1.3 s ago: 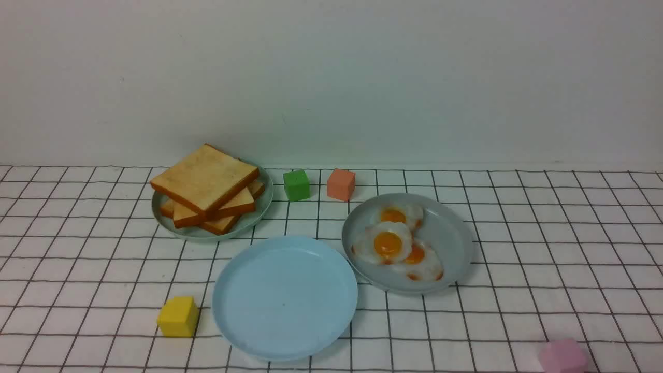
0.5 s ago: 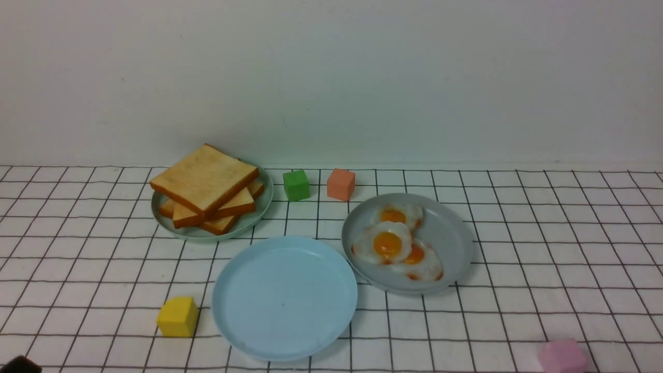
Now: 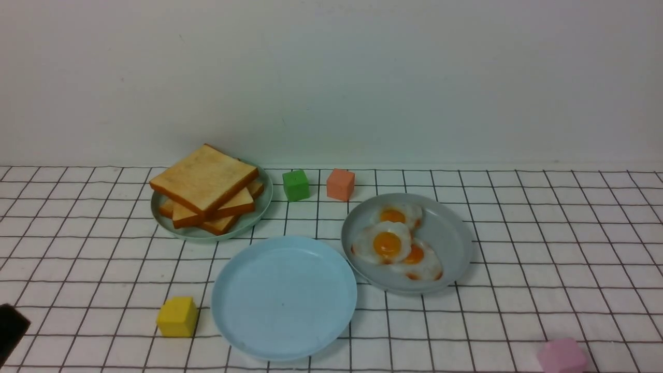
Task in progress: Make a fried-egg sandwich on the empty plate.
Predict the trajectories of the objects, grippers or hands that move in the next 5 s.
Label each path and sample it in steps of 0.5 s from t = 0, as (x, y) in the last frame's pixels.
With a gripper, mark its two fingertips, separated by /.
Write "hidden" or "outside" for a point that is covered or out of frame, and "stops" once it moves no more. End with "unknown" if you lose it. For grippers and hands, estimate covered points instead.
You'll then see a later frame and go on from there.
slice of toast: (204, 178) (204, 178) (204, 178) (204, 178) (204, 179) (204, 179) (212, 171) (255, 230) (283, 292) (288, 300) (288, 300)
robot's left gripper: (10, 318)/(11, 318) (112, 340)/(112, 340) (197, 238)/(197, 238) (244, 175)/(244, 175) (222, 175)/(235, 180) (213, 184)/(236, 198) (218, 179)/(220, 180) (292, 268)/(294, 270) (299, 291)/(310, 302) (287, 235)/(305, 246) (46, 313)/(46, 313)
robot's right gripper: outside outside outside outside outside (662, 317)/outside (657, 327)/(659, 325) (660, 340)/(662, 337) (660, 349)/outside (623, 324)/(628, 320) (495, 260)/(501, 258)

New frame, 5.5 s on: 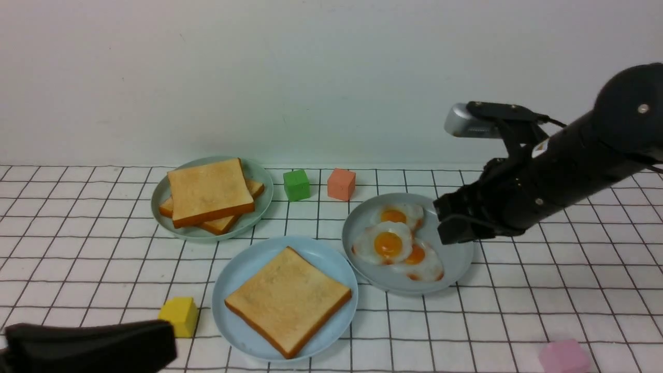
fried egg: (383, 243) (383, 243) (383, 243) (383, 243) (383, 243) (384, 236) (385, 217) (321, 256) (284, 293) (289, 303) (289, 303)
robot's left gripper: (165, 339)/(165, 339) (205, 312)/(205, 312) (205, 312)/(205, 312) (205, 314)/(205, 314) (205, 318)/(205, 318) (205, 318)/(205, 319) (204, 317)/(204, 317) (193, 307)/(194, 308) (193, 307)/(194, 307) (226, 352)/(226, 352) (197, 223)/(197, 223)
robot's right gripper: (442, 236)/(455, 235) (398, 225)/(421, 223) (395, 228)/(417, 228) (391, 230)/(413, 230) (389, 228)/(410, 228) (394, 232)/(404, 232) (404, 198)/(409, 198) (308, 237)/(314, 237) (295, 265)/(307, 268) (408, 228)/(432, 225) (566, 216)/(567, 216)

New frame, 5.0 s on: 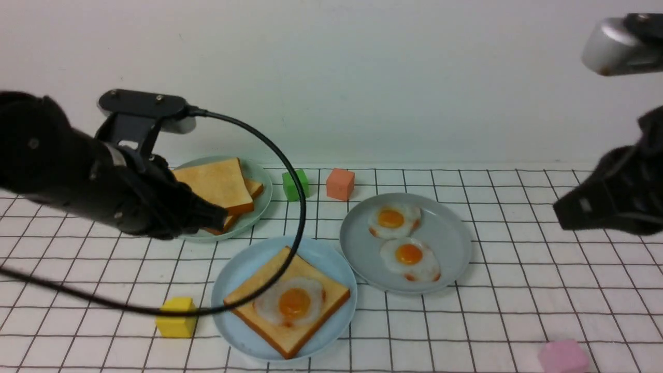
slice of toast: (210, 193) (210, 193) (210, 193) (206, 191) (225, 192) (269, 247) (289, 289) stops
robot's left gripper: (197, 223)/(197, 223) (221, 204)/(221, 204) (216, 186)/(232, 205) (214, 196)/(227, 214) (223, 183)/(225, 185) (302, 291)/(305, 294) (320, 293)/(324, 296) (311, 286)/(332, 301) (272, 187)/(272, 187) (90, 346)/(90, 346) outside
robot's right gripper: (566, 216)/(567, 216) (619, 235)/(620, 235) (620, 241)/(622, 240) (619, 242)/(622, 240) (621, 250)/(625, 249) (621, 254)/(626, 251) (621, 261)/(627, 258) (618, 262)/(625, 258) outside outside outside

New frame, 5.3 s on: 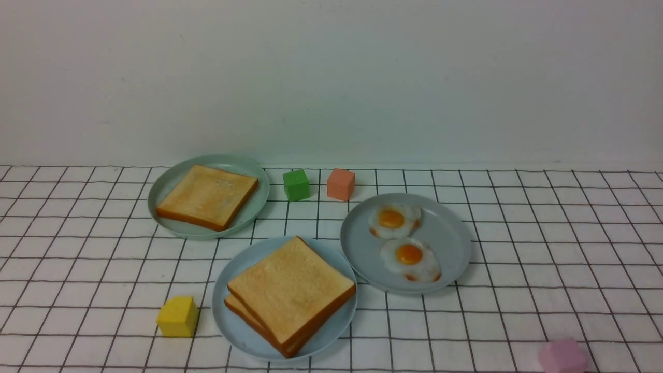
robot's left gripper: outside outside outside outside (64, 372)/(64, 372) outside stops

